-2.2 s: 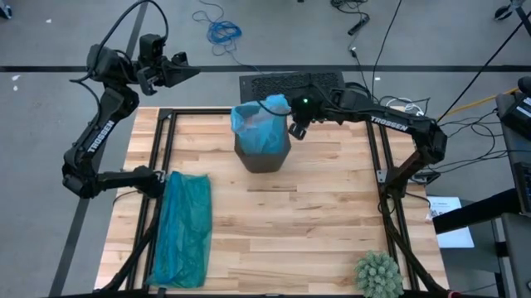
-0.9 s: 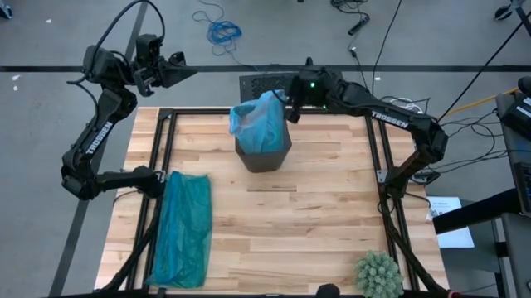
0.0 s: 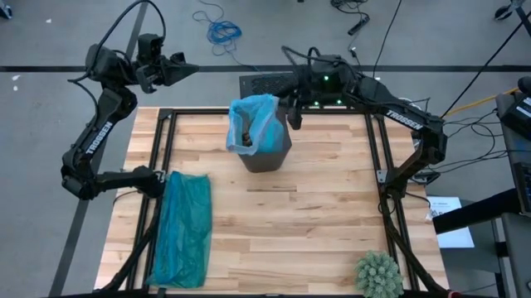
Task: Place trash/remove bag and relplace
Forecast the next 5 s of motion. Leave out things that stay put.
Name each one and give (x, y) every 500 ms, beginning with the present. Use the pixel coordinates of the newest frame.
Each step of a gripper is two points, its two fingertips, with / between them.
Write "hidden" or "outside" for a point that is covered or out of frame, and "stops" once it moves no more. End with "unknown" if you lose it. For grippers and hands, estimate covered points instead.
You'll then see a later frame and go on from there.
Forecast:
light blue drawstring trash bag: (255, 125) (255, 124) (255, 124) (255, 123) (255, 123) (255, 123) (255, 122) (256, 116) stops
robot's left gripper: (197, 68)/(197, 68) (203, 67)/(203, 67) (193, 90)/(193, 90) (193, 128)/(193, 128) (226, 140)/(225, 143) (231, 144)/(230, 152) (230, 148)/(230, 148) (225, 129)/(225, 129) (228, 129)/(228, 129) (234, 106)/(234, 106) (232, 101)/(232, 101)
robot's right gripper: (271, 101)/(272, 97) (282, 100)/(284, 87) (274, 105)/(275, 93) (277, 94)/(279, 82) (280, 93)/(282, 81) (280, 93)/(282, 82) (280, 93)/(282, 82) (281, 95)/(283, 83) (281, 95)/(283, 83) (272, 109)/(273, 97) (229, 111)/(242, 96)

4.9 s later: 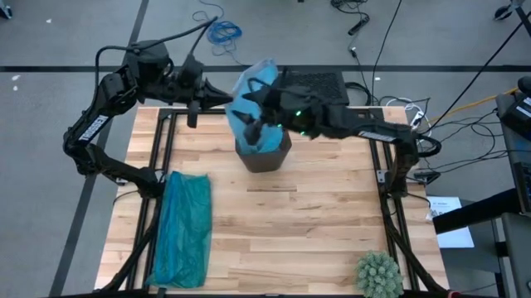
light blue drawstring trash bag: (256, 111) (256, 114) (255, 118) (254, 120) (251, 119) (252, 119) (255, 119) (259, 119) stops
robot's left gripper: (232, 99)/(232, 99) (228, 99)/(228, 99) (216, 84)/(216, 84) (201, 68)/(201, 68) (199, 63)/(199, 69) (199, 55)/(199, 68) (198, 65)/(196, 78) (216, 73)/(213, 86) (220, 72)/(217, 85) (194, 58)/(192, 73) (192, 58)/(194, 69)
robot's right gripper: (234, 110)/(243, 96) (234, 113)/(240, 108) (242, 119)/(242, 119) (246, 124)/(246, 124) (236, 129)/(239, 126) (230, 128)/(240, 115) (230, 88)/(240, 72) (214, 81)/(222, 66) (219, 70)/(220, 70) (237, 70)/(237, 69) (240, 118)/(243, 113)

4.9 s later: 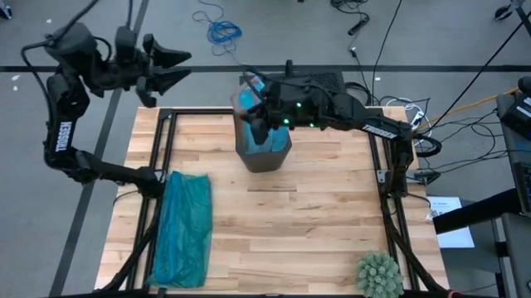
light blue drawstring trash bag: (262, 118) (262, 118) (262, 118) (261, 131) (259, 146) (260, 142) (261, 142) (259, 145) stops
robot's left gripper: (192, 57)/(192, 70) (196, 63)/(196, 63) (203, 56)/(203, 56) (203, 56)/(203, 56) (207, 78)/(207, 78) (203, 89)/(203, 89) (210, 92)/(210, 92) (207, 87)/(207, 87) (211, 78)/(211, 78) (220, 90)/(216, 95) (226, 96)/(221, 104)
robot's right gripper: (241, 116)/(243, 114) (270, 74)/(279, 65) (280, 81)/(284, 78) (270, 144)/(270, 144) (273, 179)/(273, 179) (269, 159)/(269, 159) (260, 105)/(268, 107) (244, 118)/(246, 118) (237, 118)/(237, 118) (241, 115)/(241, 115) (241, 113)/(241, 113)

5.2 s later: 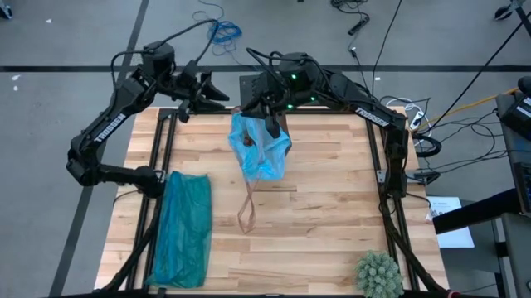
light blue drawstring trash bag: (259, 147) (259, 147) (258, 146) (258, 147) (259, 150) (259, 151) (257, 146) (252, 130) stops
robot's left gripper: (229, 101)/(225, 108) (237, 107)/(234, 112) (235, 104)/(235, 104) (227, 92)/(227, 92) (229, 103)/(226, 111) (238, 112)/(236, 118) (236, 111)/(236, 111) (221, 82)/(221, 82) (221, 80)/(221, 80) (221, 81)/(221, 81) (219, 85)/(219, 85)
robot's right gripper: (241, 113)/(241, 113) (241, 113)/(241, 113) (241, 113)/(241, 113) (239, 110)/(240, 107) (240, 112)/(240, 106) (240, 112)/(240, 106) (243, 109)/(243, 103) (247, 99)/(247, 93) (235, 99)/(233, 90) (225, 96)/(223, 84) (232, 92)/(229, 82)

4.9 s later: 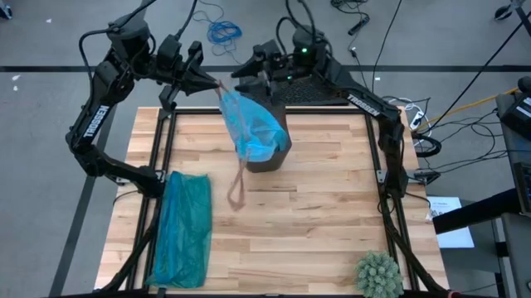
light blue drawstring trash bag: (253, 128) (253, 128) (252, 128) (252, 127) (254, 121) (261, 120) (259, 120) (258, 119) (260, 118) (258, 117) (246, 116)
robot's left gripper: (219, 85)/(219, 85) (217, 78)/(217, 78) (215, 70)/(215, 70) (204, 68)/(204, 68) (207, 59)/(205, 63) (207, 57)/(205, 64) (213, 61)/(211, 67) (214, 63)/(213, 68) (215, 66)/(213, 71) (216, 68)/(216, 73) (202, 66)/(202, 71)
robot's right gripper: (235, 87)/(231, 76) (226, 110)/(220, 101) (225, 110)/(225, 110) (226, 111)/(226, 111) (239, 85)/(238, 76) (263, 87)/(261, 69) (247, 78)/(248, 61) (266, 93)/(273, 77) (282, 101)/(286, 83) (269, 122)/(272, 105) (225, 113)/(227, 107)

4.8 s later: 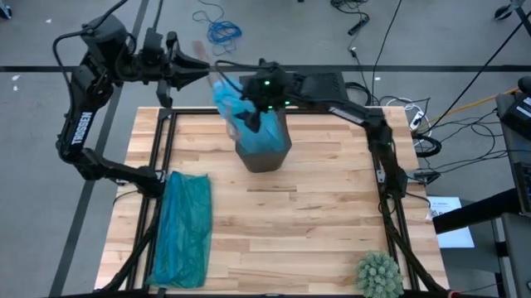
light blue drawstring trash bag: (249, 117) (242, 114) (259, 83) (322, 63) (343, 70) (336, 96) (347, 108) (354, 102) (337, 108) (336, 125) (334, 126)
robot's left gripper: (208, 67)/(208, 72) (197, 64)/(197, 70) (197, 65)/(197, 70) (197, 60)/(197, 65) (195, 54)/(197, 59) (199, 53)/(200, 58) stops
robot's right gripper: (235, 115)/(241, 99) (218, 106)/(218, 106) (256, 39)/(256, 39) outside (349, 6)/(349, 6) (340, 51)/(340, 51) (372, 57)/(372, 57) (332, 80)/(332, 80) (333, 79)/(333, 79) (332, 109)/(332, 109) (340, 132)/(340, 132)

